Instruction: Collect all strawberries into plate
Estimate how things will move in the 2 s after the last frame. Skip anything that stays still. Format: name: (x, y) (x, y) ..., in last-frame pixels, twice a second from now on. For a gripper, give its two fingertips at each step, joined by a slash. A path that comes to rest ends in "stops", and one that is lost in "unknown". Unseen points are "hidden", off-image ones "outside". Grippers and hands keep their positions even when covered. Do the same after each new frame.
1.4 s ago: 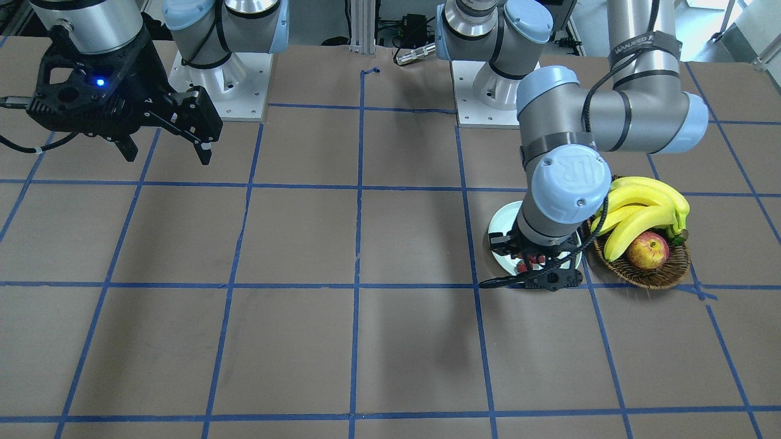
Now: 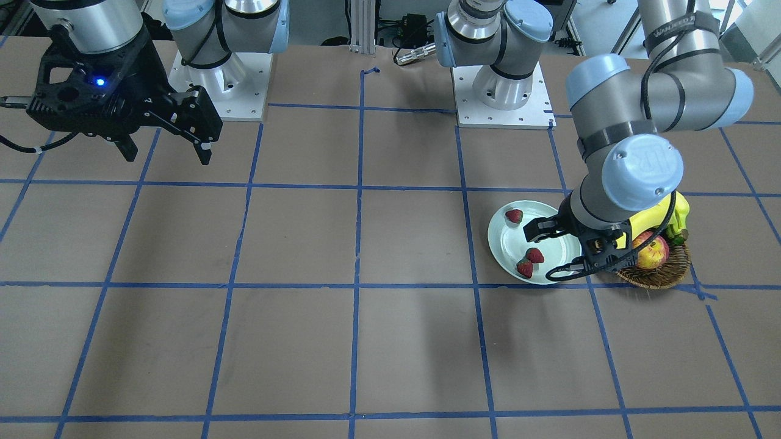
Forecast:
robot's left gripper: (582, 225)/(536, 235) (620, 199)/(565, 211) (629, 182)/(571, 193) (568, 183)/(508, 181) (560, 180)/(500, 177)

